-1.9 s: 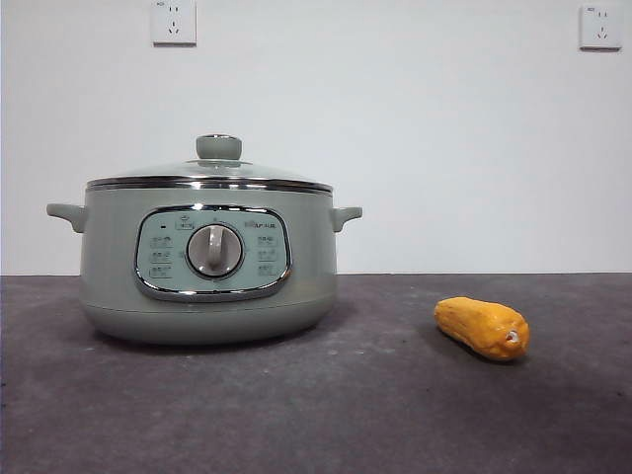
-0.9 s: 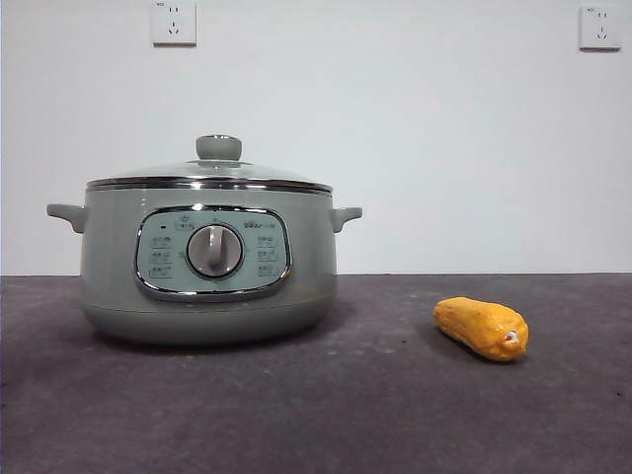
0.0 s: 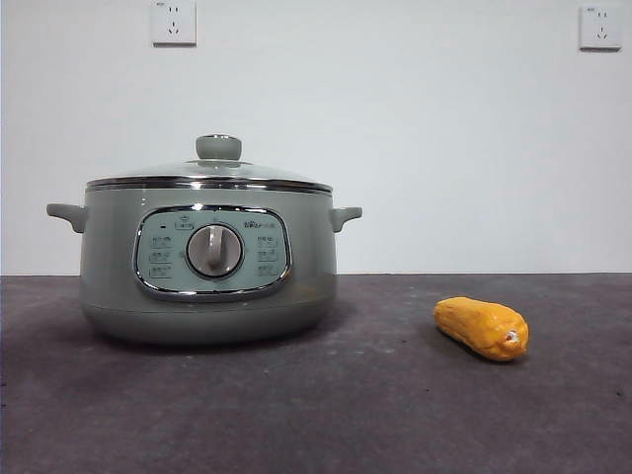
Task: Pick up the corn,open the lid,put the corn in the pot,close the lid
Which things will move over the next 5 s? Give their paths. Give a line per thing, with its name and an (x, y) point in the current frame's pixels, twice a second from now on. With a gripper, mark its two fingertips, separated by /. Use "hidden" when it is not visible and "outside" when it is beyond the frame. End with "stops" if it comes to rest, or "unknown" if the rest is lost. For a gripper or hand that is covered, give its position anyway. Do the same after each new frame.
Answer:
yellow corn cob: (482, 329) (482, 329) (482, 329) (480, 220) hidden hidden hidden hidden hidden hidden hidden
glass pot lid with knob: (209, 171) (209, 171) (209, 171) (209, 171) (209, 171) (209, 171) (209, 171) (209, 171) (206, 161) (190, 109) hidden
left gripper: outside outside outside outside (167, 97)/(229, 67) (180, 138)/(241, 121) (191, 160)/(246, 153) (198, 161)/(242, 156) (197, 147)/(236, 142) (175, 83)/(218, 79) outside
right gripper: outside (496, 159)/(587, 204) (465, 322)/(536, 323) (466, 240)/(524, 234) outside outside outside outside outside outside outside

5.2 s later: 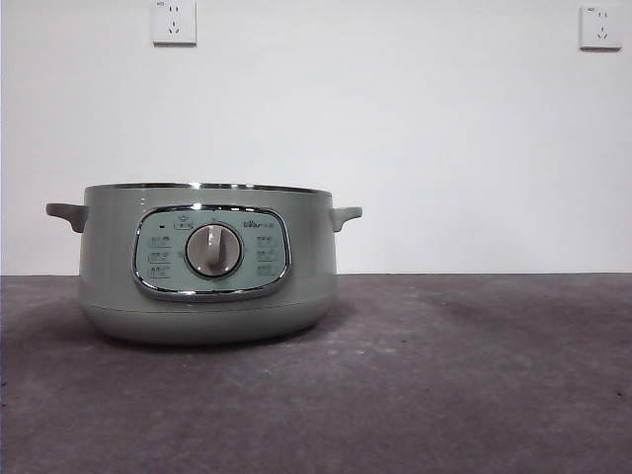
yellow corn cob: hidden (295, 16) (228, 126) hidden hidden hidden hidden hidden hidden hidden hidden
glass pot lid with knob: hidden hidden hidden hidden hidden hidden hidden (85, 9) (170, 100) (205, 162) (208, 171)
left gripper: outside outside outside outside outside outside outside outside (158, 63)/(203, 62) (196, 143)/(236, 139) (201, 160)/(240, 155)
right gripper: outside (269, 13)/(302, 46) (204, 130)/(245, 147) (200, 207)/(244, 216) (192, 227)/(246, 237) (181, 229)/(250, 242) (218, 101)/(282, 123) outside outside outside outside

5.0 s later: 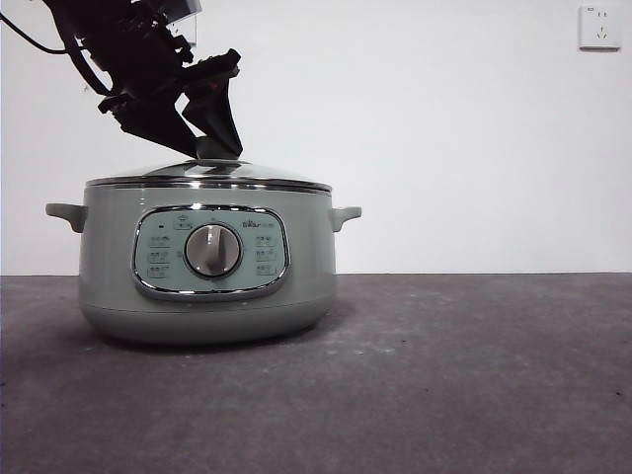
left gripper: (201, 160)/(240, 155) (193, 158)/(241, 150) (122, 15)/(183, 0) outside outside outside outside outside outside outside outside

